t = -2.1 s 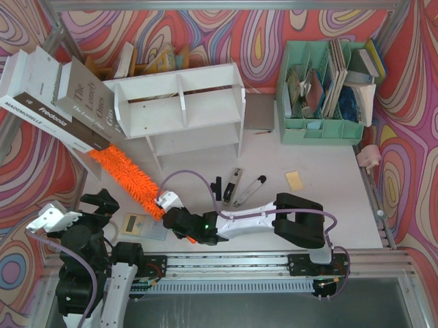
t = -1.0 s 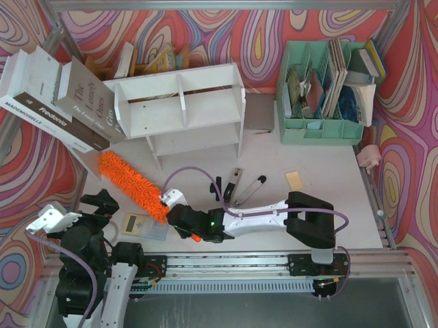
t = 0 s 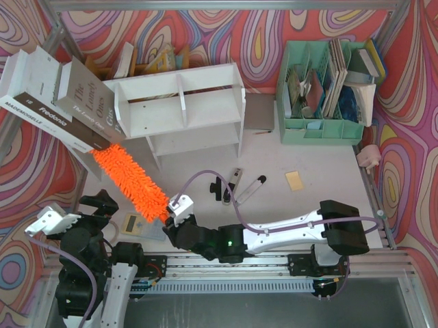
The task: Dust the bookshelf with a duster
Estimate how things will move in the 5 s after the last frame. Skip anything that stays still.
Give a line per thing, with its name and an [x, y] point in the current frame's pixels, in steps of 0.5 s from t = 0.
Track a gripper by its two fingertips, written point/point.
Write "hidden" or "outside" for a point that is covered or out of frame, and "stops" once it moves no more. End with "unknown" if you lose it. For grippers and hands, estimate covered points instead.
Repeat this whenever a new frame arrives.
orange fluffy duster: [133, 187] [126, 188] [141, 185] [154, 180] [153, 180] [150, 183] [152, 185] [150, 187] [149, 189] [154, 187] [155, 189]
robot's right gripper: [164, 227]/[169, 223] [162, 230]/[167, 225] [167, 228]/[173, 224] [173, 225]/[179, 221] [166, 227]/[172, 225] [169, 234]/[175, 232] [168, 237]/[175, 235] [171, 239]/[178, 238] [166, 244]/[173, 241] [172, 238]/[179, 236] [172, 238]/[179, 237]

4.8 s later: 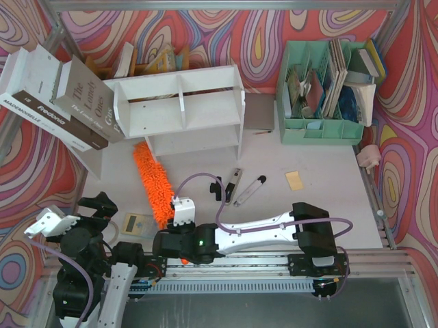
orange fluffy duster: [157, 189] [152, 189] [153, 186] [156, 189] [155, 187] [143, 186] [126, 194] [129, 201] [122, 197] [121, 183] [117, 183]
robot's left gripper: [82, 213]/[102, 193] [82, 213]/[102, 193] [82, 213]/[102, 193] [82, 213]/[102, 193] [82, 213]/[102, 193] [82, 213]/[102, 193] [81, 213]/[101, 193] [77, 214]/[97, 194] [71, 210]/[91, 190] [72, 208]/[94, 189] [74, 206]/[96, 187]
robot's right gripper: [172, 238]/[179, 237] [171, 243]/[177, 240] [171, 237]/[178, 235] [172, 236]/[178, 235] [171, 236]/[177, 234] [168, 233]/[174, 229] [166, 239]/[172, 234] [192, 243]/[195, 236] [189, 211]/[192, 203] [185, 201]/[188, 195] [192, 211]/[194, 204]

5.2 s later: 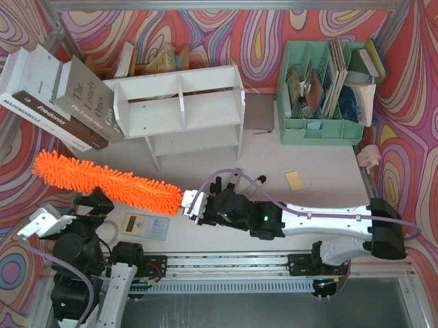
orange fluffy duster: [114, 185] [141, 185] [150, 169] [159, 167] [169, 163] [176, 149] [189, 144] [168, 91] [192, 86] [217, 83] [251, 83]
robot's right gripper: [190, 210]/[192, 203] [210, 220]/[212, 214] [224, 206]/[227, 199] [222, 203]/[225, 196] [238, 206]/[241, 200] [239, 196]/[243, 190] [245, 198]/[250, 193] [215, 165]/[222, 160] [185, 167]/[191, 163] [220, 157]/[228, 154] [263, 155]/[271, 154]

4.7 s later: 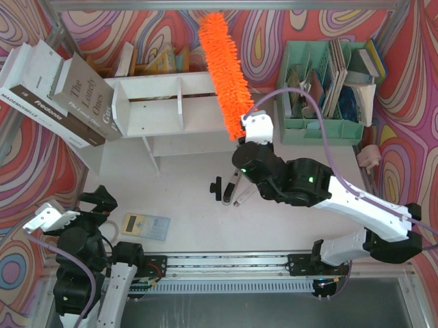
orange fluffy duster: [229, 82] [269, 85] [255, 77] [232, 85] [208, 92] [181, 100] [152, 107] [126, 121] [114, 141] [115, 158] [120, 172]
robot's left gripper: [79, 205]/[101, 186] [82, 202]/[104, 184] [110, 146]/[129, 132] [171, 125]/[192, 122] [199, 112]/[215, 110] [217, 111]/[217, 111] [193, 124]/[193, 124] [162, 137]/[162, 137] [143, 152]/[143, 152] [145, 168]/[145, 167] [144, 178]/[144, 178]
robot's right gripper: [245, 152]/[253, 150] [277, 154]/[285, 154] [274, 156]/[281, 153] [244, 166]/[250, 161] [244, 171]/[250, 166] [250, 174]/[255, 168] [252, 170]/[266, 158] [258, 164]/[274, 154] [251, 165]/[266, 155] [248, 165]/[264, 155] [246, 166]/[262, 156]

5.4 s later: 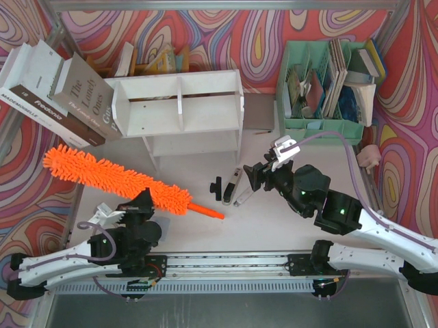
orange fluffy duster: [124, 182] [125, 187] [126, 192] [142, 195] stops
robot's left gripper: [147, 188]/[147, 188] [147, 192]/[147, 192] [145, 198]/[146, 196] [142, 201]/[148, 190] [145, 192]/[159, 179] [151, 175]/[179, 174] [127, 174]/[153, 168] [123, 178]/[146, 171] [121, 172]/[144, 165] stops
robot's right gripper: [245, 166]/[261, 156] [244, 167]/[260, 157] [243, 167]/[259, 158] [242, 167]/[258, 158] [244, 166]/[260, 157] [250, 165]/[268, 161] [286, 157]/[305, 161] [295, 158]/[315, 162] [301, 163]/[320, 168] [304, 167]/[322, 173] [289, 160]/[307, 160]

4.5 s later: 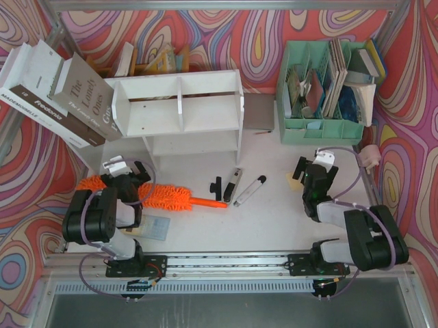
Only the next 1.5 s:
robot's right gripper: [303, 167]/[321, 172] [288, 160]/[307, 159] [281, 158]/[302, 156] [281, 159]/[302, 157]

